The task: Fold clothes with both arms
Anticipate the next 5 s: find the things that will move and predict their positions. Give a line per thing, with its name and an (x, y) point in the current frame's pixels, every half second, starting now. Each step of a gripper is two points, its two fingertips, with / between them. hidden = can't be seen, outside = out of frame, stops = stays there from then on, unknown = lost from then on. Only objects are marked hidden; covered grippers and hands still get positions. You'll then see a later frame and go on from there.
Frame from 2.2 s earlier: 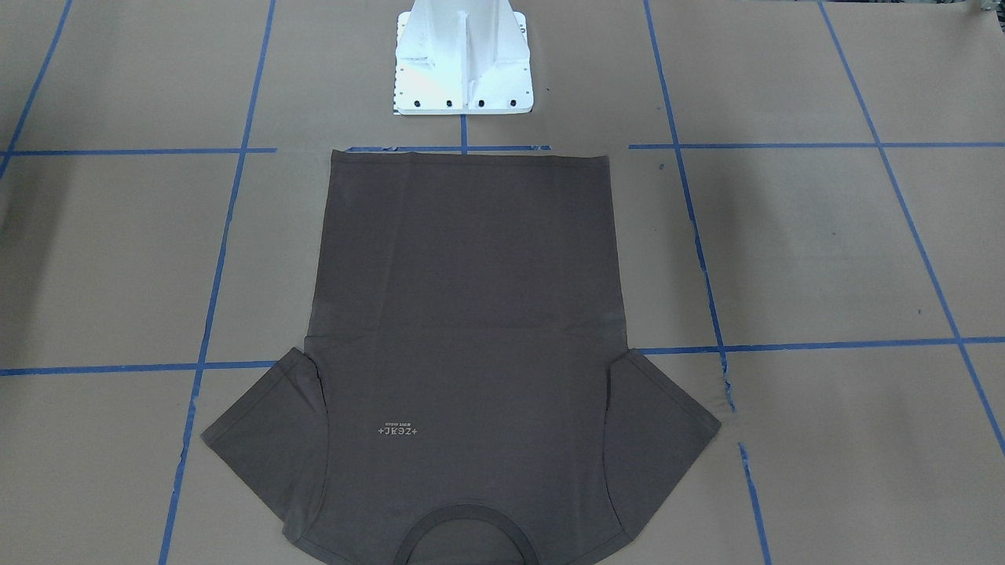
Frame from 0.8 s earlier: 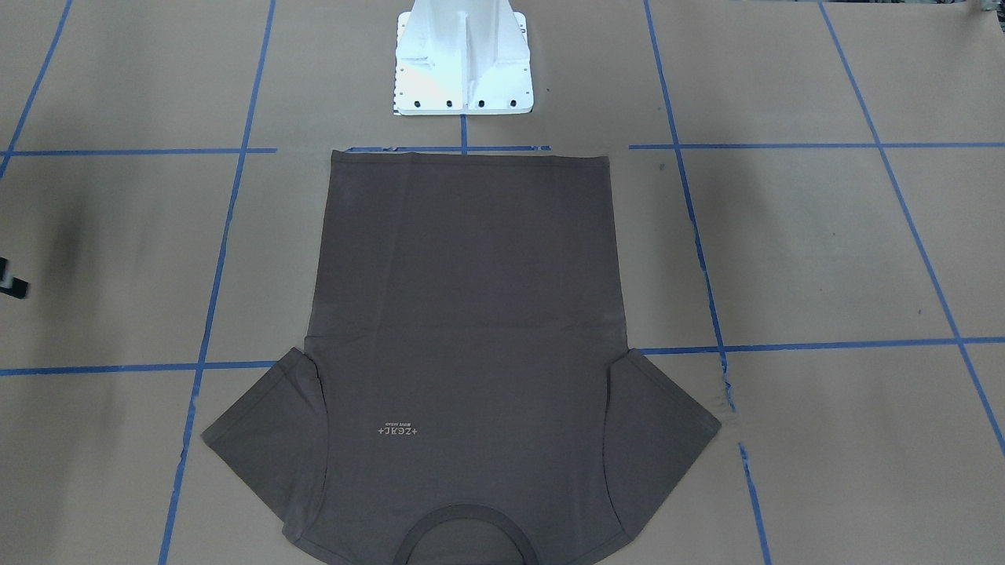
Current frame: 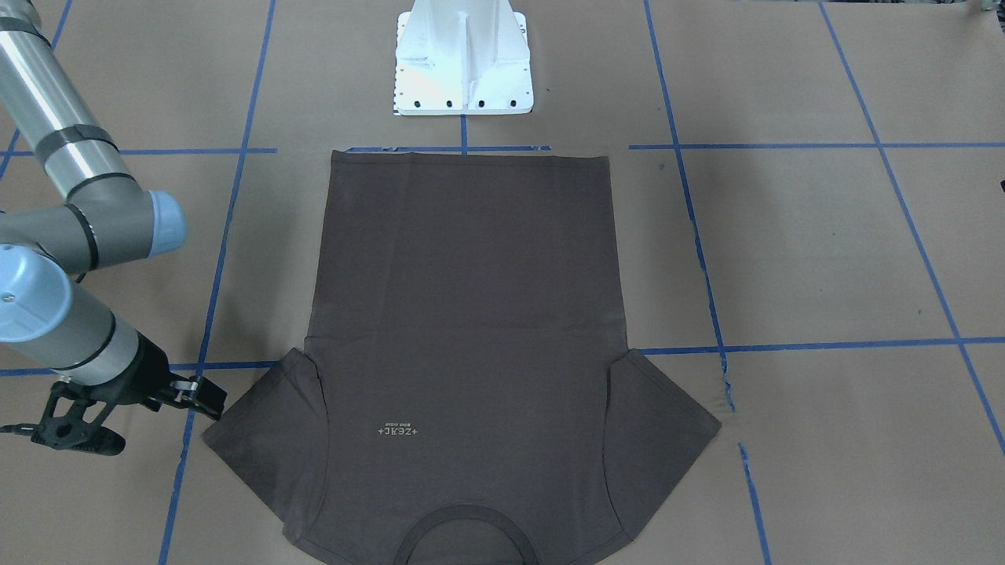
robot's left gripper: outside/(1001, 191) outside/(1000, 189) outside/(1000, 189) outside/(1000, 189) outside/(1000, 189) outside/(999, 189) outside/(999, 188) outside/(995, 185) outside/(955, 178) (896, 278)/(839, 258) (801, 375)/(741, 373)
robot's right gripper: (212, 409)/(154, 403) (220, 439)/(181, 429) (224, 439)/(188, 429) (216, 437)/(196, 431) (212, 436)/(198, 432) (218, 435)/(218, 435) (299, 427)/(298, 427) (354, 455)/(353, 455) (380, 457)/(358, 450) (331, 419)/(278, 405) (241, 391)/(192, 377)

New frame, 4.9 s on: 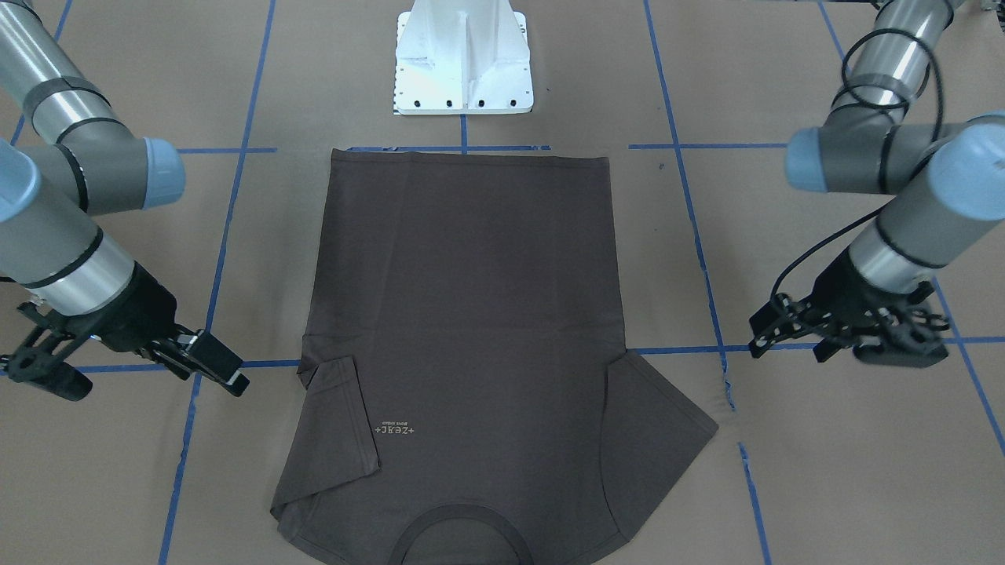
robot's left gripper: (814, 355)/(754, 350) (746, 412)/(692, 415) (721, 427)/(677, 432) (720, 427)/(680, 432) (715, 428)/(687, 431) (679, 426)/(677, 427) (636, 417)/(635, 418) (606, 433)/(605, 434) (605, 439)/(603, 440) (580, 396)/(548, 403) (579, 310)/(532, 311)
robot's right gripper: (255, 395)/(205, 381) (224, 385)/(175, 371) (214, 385)/(167, 369) (210, 385)/(163, 369) (210, 384)/(163, 368) (213, 383)/(166, 367) (215, 383)/(168, 367) (225, 381)/(177, 366) (228, 380)/(180, 365) (263, 353)/(214, 343) (325, 253)/(278, 249)

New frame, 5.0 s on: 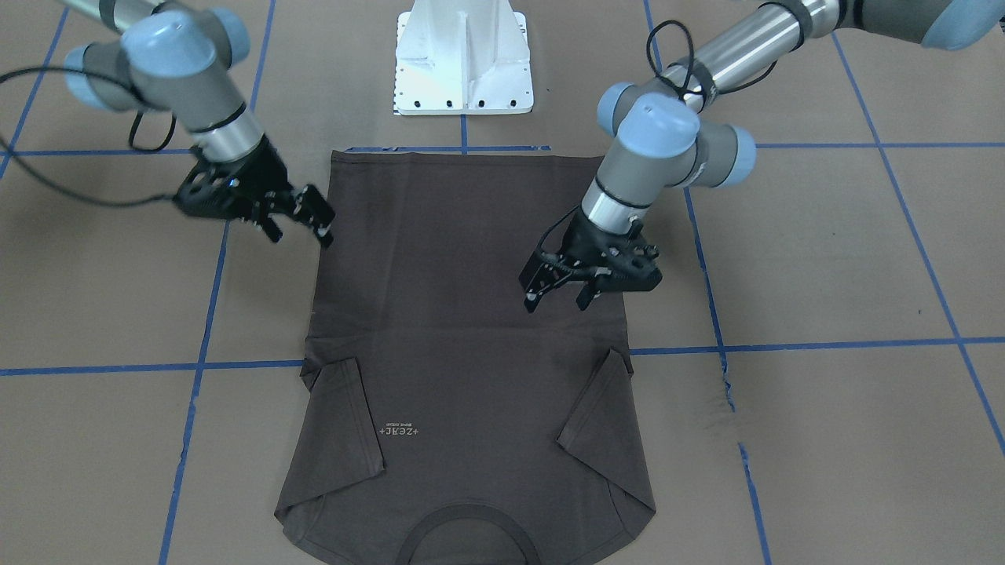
robot's left gripper: (581, 307)/(533, 308) (594, 281)/(549, 279) (599, 280)/(554, 280) (599, 280)/(554, 280) (599, 280)/(554, 281) (599, 280)/(554, 281) (596, 259)/(552, 264) (597, 195)/(558, 202) (611, 177)/(577, 186) (622, 171)/(592, 180) (616, 164)/(589, 172)
robot's right gripper: (327, 247)/(280, 243) (352, 162)/(309, 152) (343, 151)/(314, 139) (345, 159)/(320, 147) (337, 165)/(322, 157) (337, 160)/(337, 160) (341, 152)/(340, 152) (333, 148)/(333, 148) stops

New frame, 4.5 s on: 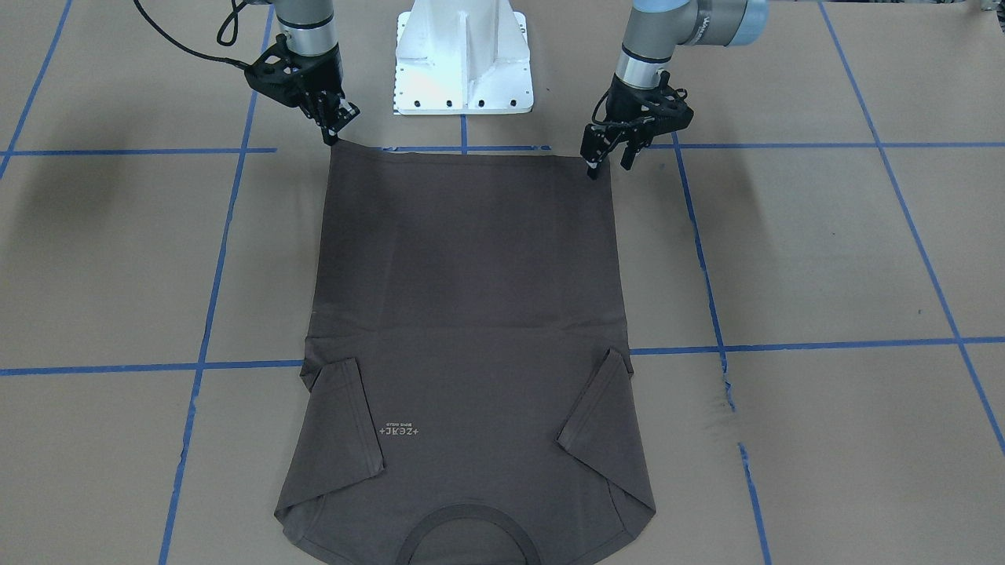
dark brown T-shirt: (466, 367) (466, 367) (466, 366) (462, 337) (460, 318) (458, 318) (457, 319) (458, 332) (458, 346) (458, 355) (458, 355)
robot's left gripper: (623, 171)/(592, 180) (616, 164)/(590, 172) (610, 165)/(591, 171) (588, 150)/(587, 150) (557, 84)/(557, 84) (554, 87)/(553, 88) (589, 211)/(588, 211) (624, 314)/(624, 314) (621, 370)/(620, 371) (630, 388)/(628, 389) (640, 385)/(623, 391)
robot's right gripper: (331, 146)/(330, 146) (331, 145)/(331, 145) (329, 145)/(328, 145) (330, 141)/(330, 141) (322, 89)/(321, 88) (315, 88)/(315, 88) (320, 207)/(320, 207) (292, 325)/(292, 325) (287, 403)/(286, 402) (282, 430)/(281, 430) (290, 432)/(284, 430)

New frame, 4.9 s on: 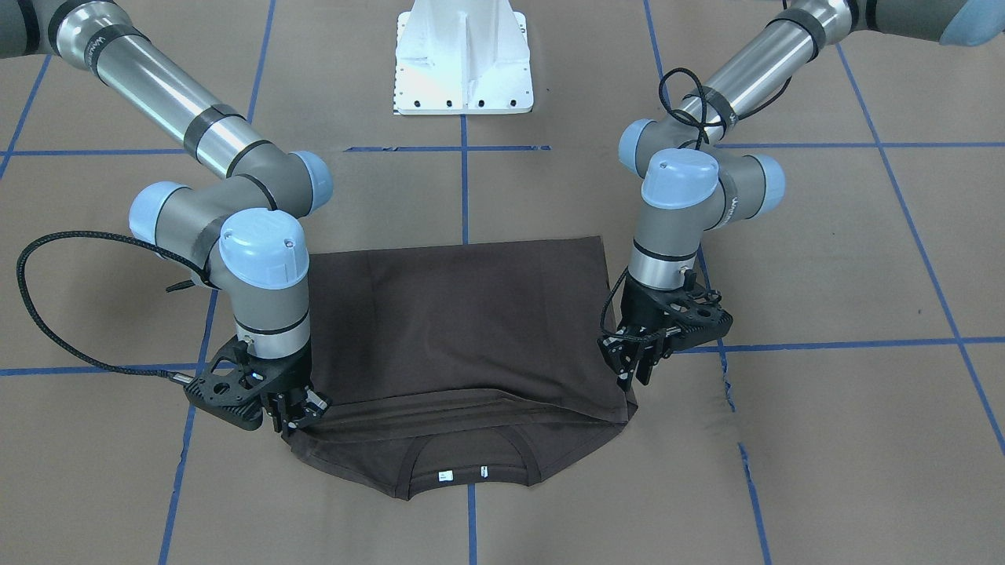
dark brown T-shirt: (458, 355) (458, 355) (458, 355) (458, 355) (458, 355) (458, 355) (458, 355) (458, 355) (458, 355) (458, 354) (450, 336)
robot's left gripper: (638, 387)/(627, 391) (638, 380)/(611, 388) (617, 371)/(590, 376) (610, 365)/(583, 371) (612, 364)/(586, 370) (613, 365)/(587, 371) (614, 365)/(588, 371) (619, 365)/(594, 371) stops
robot's right gripper: (284, 432)/(284, 432) (306, 395)/(283, 387) (332, 295)/(297, 281) (330, 291)/(298, 275) (320, 292)/(291, 275) (313, 272)/(284, 256) (317, 264)/(290, 249) (317, 264)/(296, 253) (315, 266)/(295, 255) (305, 263)/(304, 263) (305, 254)/(304, 254)

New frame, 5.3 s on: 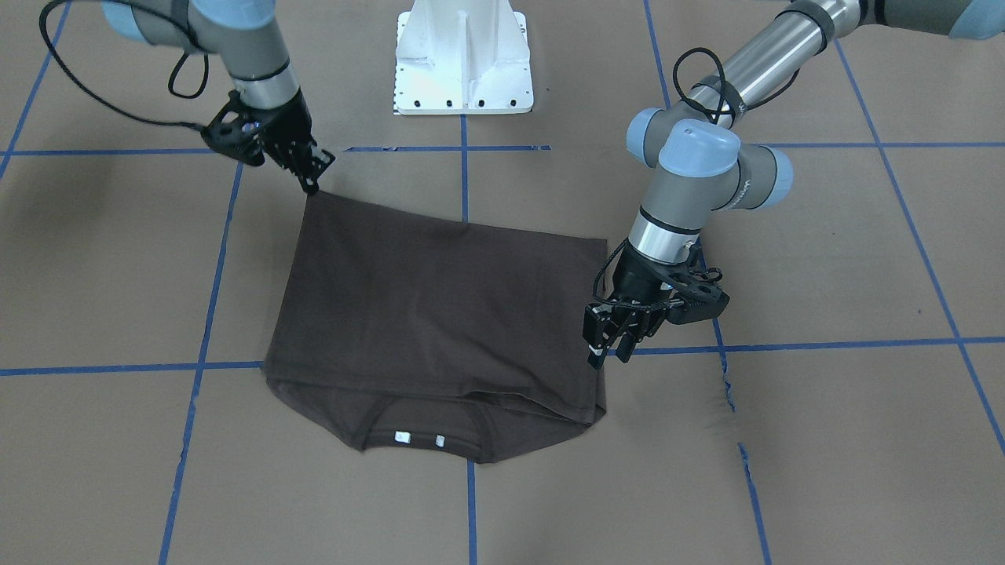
dark brown T-shirt: (444, 325) (399, 236) (382, 202) (382, 203) (383, 204) (383, 204) (384, 204) (390, 207) (396, 209) (406, 217) (466, 298)
robot's left gripper: (620, 364)/(594, 370) (612, 325)/(587, 328) (591, 275)/(564, 281) (577, 210)/(550, 218) (570, 196)/(541, 206) (559, 185)/(530, 197) (559, 188)/(533, 199) (556, 199)/(541, 205) (552, 206)/(551, 206) (594, 264)/(593, 264) (612, 408)/(610, 409)
robot's right gripper: (309, 208)/(308, 208) (319, 78)/(319, 77) (328, 46)/(313, 43) (327, 104)/(281, 90) (318, 145)/(269, 127) (318, 170)/(268, 151) (316, 177)/(266, 157) (314, 183)/(264, 162) (314, 191)/(264, 170) (322, 198)/(272, 179) (344, 193)/(295, 181)

